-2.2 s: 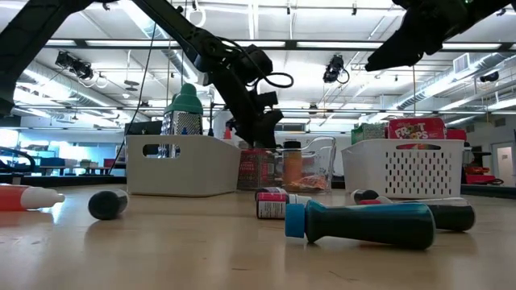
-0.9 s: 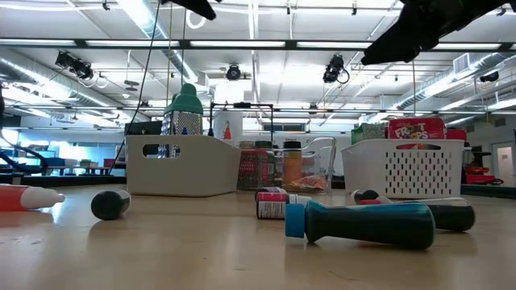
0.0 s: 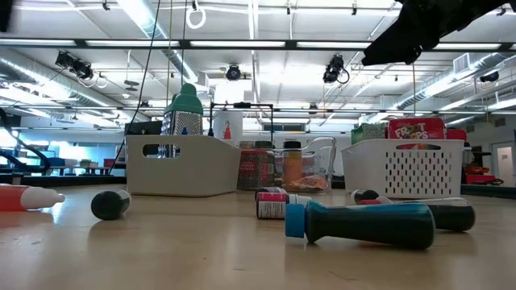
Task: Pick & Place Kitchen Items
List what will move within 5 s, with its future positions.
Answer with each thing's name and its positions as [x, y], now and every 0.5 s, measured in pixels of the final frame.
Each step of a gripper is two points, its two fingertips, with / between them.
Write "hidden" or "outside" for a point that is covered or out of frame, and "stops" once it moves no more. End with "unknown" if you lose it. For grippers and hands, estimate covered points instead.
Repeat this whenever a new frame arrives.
robot's right gripper: [364, 54]/[362, 63] [362, 50]/[359, 58] [357, 39]/[354, 48] stops

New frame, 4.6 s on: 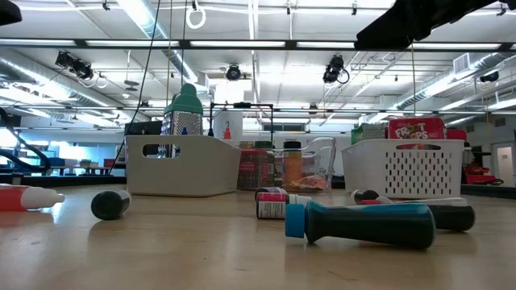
robot's left gripper: outside outside outside outside outside outside outside outside outside outside [70, 116]/[93, 102]
robot's right gripper: [357, 39]/[354, 47] [357, 39]/[354, 47] [357, 39]/[354, 47] [357, 39]/[354, 46] [354, 30]/[350, 37] [350, 18]/[346, 23] [349, 18]/[346, 21] [349, 15]/[346, 19] [348, 13]/[345, 18] [348, 12]/[345, 17] [338, 11]/[337, 18]

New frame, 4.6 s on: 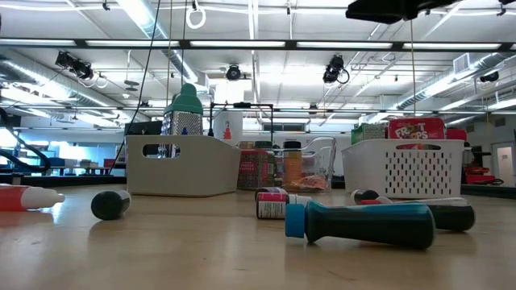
spice jar with white label: hidden hidden hidden [243, 21] [268, 12] [272, 11] [281, 51] [286, 99] [284, 131] [285, 140] [288, 149]
robot's left gripper: outside [90, 103]/[109, 89] [185, 47]/[202, 38] outside outside outside outside [271, 5]/outside stops
robot's right gripper: [347, 10]/[345, 15] [334, 12]/[333, 18] [294, 6]/[289, 21] outside/[278, 8] outside/[271, 7] outside/[271, 5] [275, 38]/[277, 51] [276, 100]/[288, 104] [275, 127]/[286, 129] [275, 138]/[286, 140] [279, 145]/[289, 147]

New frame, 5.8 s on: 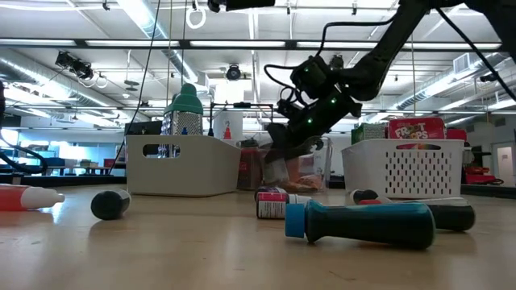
red bottle with white cap: [26, 198] [26, 198] [26, 198] [26, 198] [26, 198] [26, 198] [26, 198] [26, 198] [26, 198] [55, 196] [124, 155]
robot's left gripper: [274, 2]/outside outside outside [177, 30]/[179, 9] [151, 42]/[136, 18] [151, 53]/[137, 31] [120, 91]/[94, 69] [100, 136]/[65, 123] [54, 199]/[3, 203] [72, 198]/[57, 200] [140, 178]/[140, 178]
robot's right gripper: [265, 161]/[276, 161] [263, 148]/[276, 147] [273, 88]/[280, 95] [295, 52]/[289, 72] [325, 49]/[309, 73] [323, 46]/[306, 70] [322, 45]/[305, 68] stops

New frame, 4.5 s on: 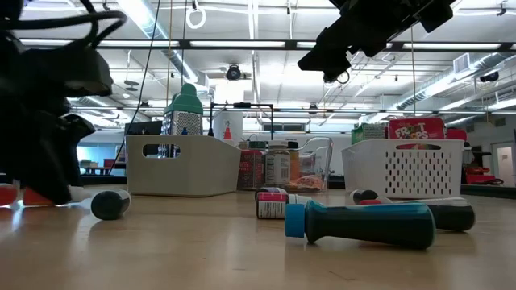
red bottle with white cap: [55, 196] [124, 155] [193, 114] hidden hidden hidden hidden hidden hidden hidden hidden
small dark bottle with pink label: [277, 196] [277, 196] [277, 196] [277, 196] [277, 196] [277, 196] [277, 196] [277, 196] [272, 196] [238, 133] [205, 87]
robot's left gripper: [72, 198]/[57, 200] [140, 178]/[140, 178] [221, 103]/[225, 103] [193, 161]/[198, 161] [186, 168]/[190, 169] [201, 144]/[209, 145] [210, 79]/[216, 72] [202, 49]/[207, 45] [203, 47]/[208, 43] [203, 46]/[208, 43] [206, 42]/[212, 38]
robot's right gripper: [321, 43]/[303, 65] [321, 43]/[303, 65] [321, 42]/[301, 63] [321, 42]/[301, 63] [321, 43]/[301, 63] [321, 43]/[301, 63] [315, 65]/[298, 81] [288, 149]/[271, 151] [282, 212]/[268, 206] [259, 197]/[257, 196] [190, 72]/[194, 75]

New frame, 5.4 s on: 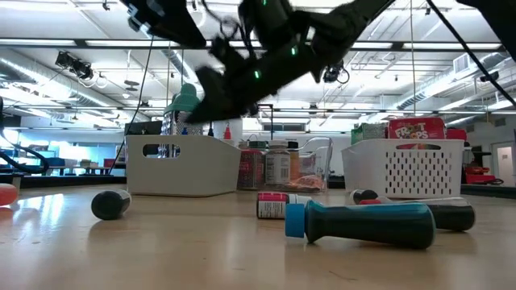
red bottle with white cap: [4, 194] [4, 194] [4, 194] [9, 195] [7, 195] [7, 195] [7, 195] [8, 195] [41, 186] [74, 178] [93, 172]
robot's left gripper: [200, 46]/[206, 44] [196, 47]/[202, 46] [198, 54]/[202, 50] [167, 41]/[168, 33] [148, 51]/[148, 50] [60, 80]/[61, 79] [31, 79]/[34, 76] outside/[17, 141] outside [12, 203]/[24, 204] [131, 144]/[140, 143]
robot's right gripper: [188, 121]/[193, 122] [195, 137]/[203, 137] [216, 98]/[222, 100] [261, 78]/[263, 83] [311, 57]/[315, 59] [320, 44]/[325, 46] [316, 33]/[319, 38] [319, 41]/[322, 45] stops

